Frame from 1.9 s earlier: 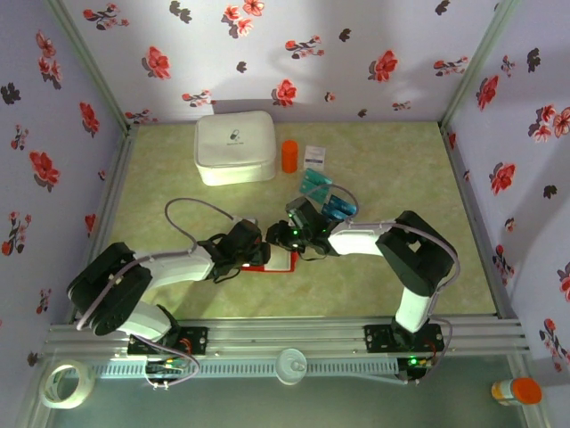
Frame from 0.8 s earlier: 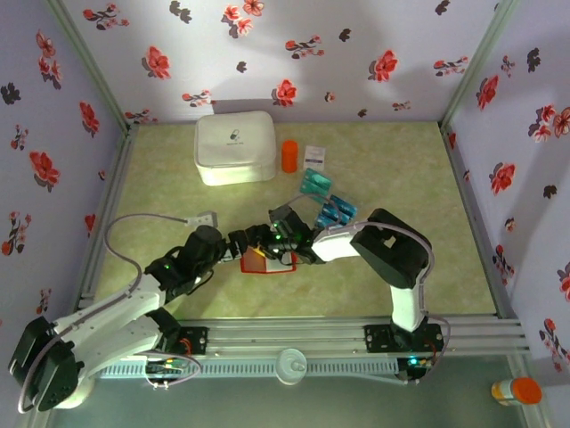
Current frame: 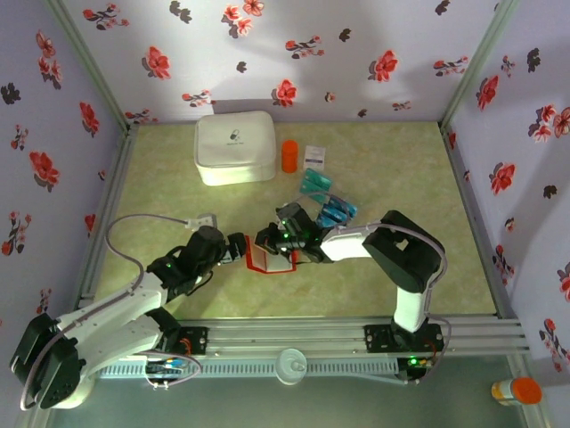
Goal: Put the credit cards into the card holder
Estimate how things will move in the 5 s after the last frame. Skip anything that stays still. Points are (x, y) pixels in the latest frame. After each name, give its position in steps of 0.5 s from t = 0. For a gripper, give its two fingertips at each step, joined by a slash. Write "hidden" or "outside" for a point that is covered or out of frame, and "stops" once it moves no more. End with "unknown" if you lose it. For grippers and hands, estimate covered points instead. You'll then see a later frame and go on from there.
blue credit card: (330, 219) (330, 219) (330, 219) (330, 219) (330, 219) (330, 219) (330, 219) (330, 220) (323, 220) (312, 219) (301, 218)
robot's left gripper: (212, 244)/(239, 238) (213, 246)/(243, 240) (212, 253)/(243, 249) (216, 259)/(247, 256) stops
robot's right gripper: (255, 242)/(256, 242) (254, 253)/(255, 253) (256, 251)/(256, 252) (256, 251)/(256, 251) (263, 230)/(264, 230) (313, 211)/(325, 211) (329, 222)/(339, 219) (328, 222)/(338, 218) (329, 222)/(333, 221) (326, 223)/(327, 223) (310, 214)/(310, 214)

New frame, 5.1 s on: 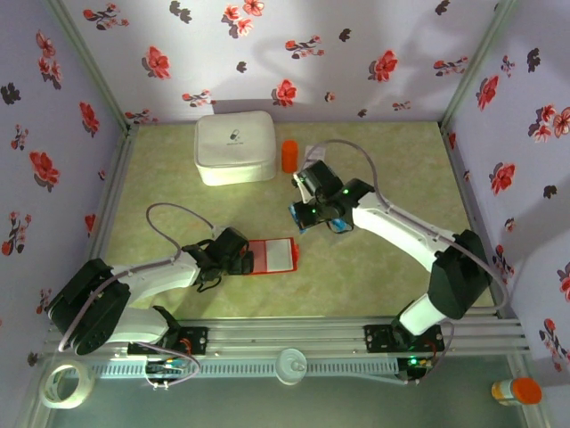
blue credit card: (298, 218) (283, 238) (274, 243) (275, 247) (274, 250) (273, 252) (271, 254) stops
robot's right gripper: (301, 216)/(302, 216) (290, 237)/(290, 237) (279, 243)/(279, 243) (282, 247)/(282, 247) (280, 248)/(280, 248) (280, 253)/(280, 253) (278, 256)/(279, 256) (278, 257)/(278, 257) (275, 256)/(275, 256) (279, 247)/(285, 247) (276, 257)/(278, 256)

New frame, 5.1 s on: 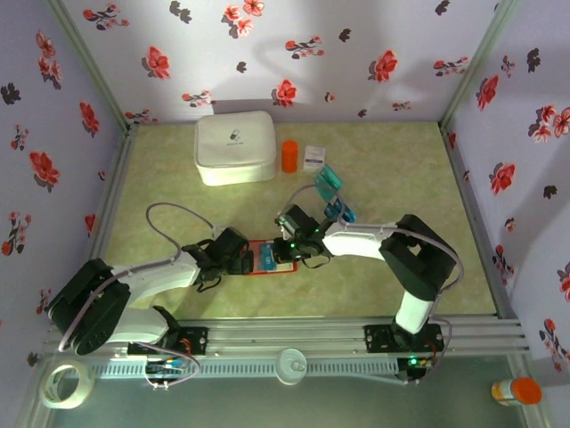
blue credit card: (268, 257) (261, 257) (256, 257) stops
robot's left gripper: (215, 259)/(246, 259) (215, 259)/(246, 259) (207, 256)/(238, 253) (205, 261)/(237, 259) (206, 261)/(237, 259) (206, 261)/(237, 259) (205, 261)/(237, 259) (206, 261)/(237, 259) (203, 258)/(234, 254) (208, 238)/(240, 232) (233, 245)/(264, 244)
robot's right gripper: (276, 257)/(277, 256) (265, 259)/(266, 258) (267, 250)/(268, 250) (268, 254)/(269, 254) (262, 253)/(263, 253) (260, 252)/(261, 252) (263, 257)/(263, 257) (259, 260)/(260, 260) (261, 256)/(261, 256) (279, 243)/(280, 243) (282, 247)/(282, 247)

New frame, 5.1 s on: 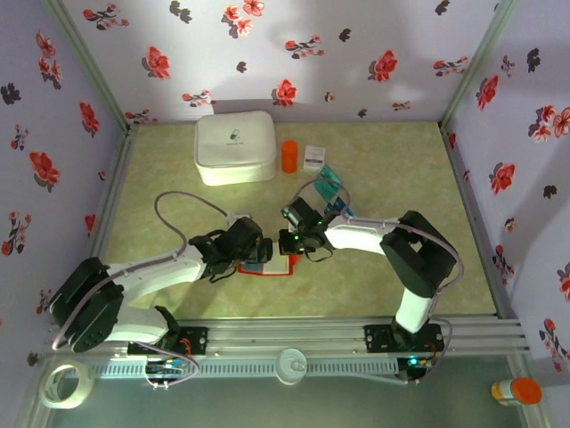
robot's right gripper: (283, 248)/(283, 248) (278, 248)/(278, 248) (276, 248)/(276, 248) (276, 248)/(276, 248) (280, 246)/(281, 246) (278, 245)/(279, 245) (271, 246)/(272, 246) (271, 246)/(272, 246) (266, 239)/(273, 240) (275, 244)/(279, 244) (275, 247)/(277, 247)

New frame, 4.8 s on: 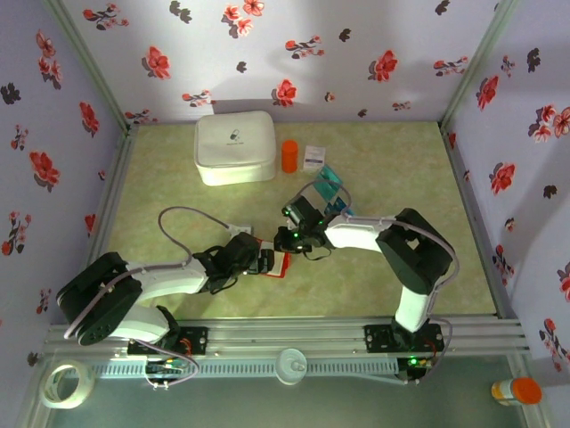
robot's right gripper: (277, 247)/(280, 247) (271, 246)/(273, 246) (268, 246)/(274, 246) (268, 242)/(279, 244) (265, 243)/(276, 245) (262, 240)/(274, 244) (260, 240)/(271, 244) (258, 239)/(268, 243) (275, 244)/(279, 244) (276, 245)/(278, 246) (270, 246)/(271, 246)

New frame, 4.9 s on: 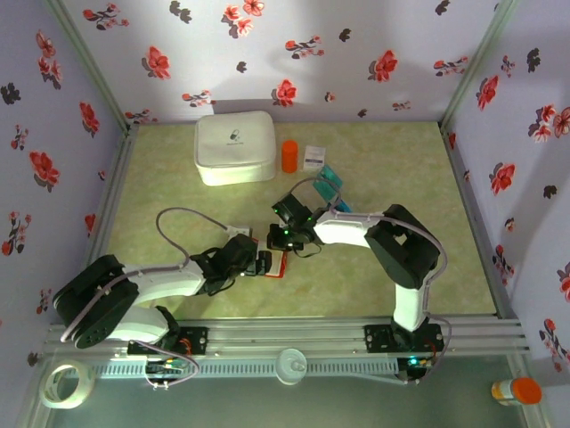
robot's left gripper: (238, 255)/(266, 257) (240, 255)/(261, 256) (241, 255)/(258, 256) (241, 255)/(257, 256) (244, 255)/(257, 256) (245, 256)/(257, 256) (245, 256)/(257, 256) (243, 256)/(258, 257) (240, 255)/(259, 256) (228, 244)/(258, 244) (206, 239)/(235, 234)
robot's right gripper: (270, 246)/(272, 246) (267, 245)/(273, 246) (267, 243)/(277, 245) (263, 241)/(273, 244) (260, 239)/(272, 244) (260, 239)/(274, 245) (261, 240)/(274, 246) (259, 239)/(270, 245) (256, 238)/(265, 244) (252, 236)/(260, 242) (233, 231)/(242, 237)

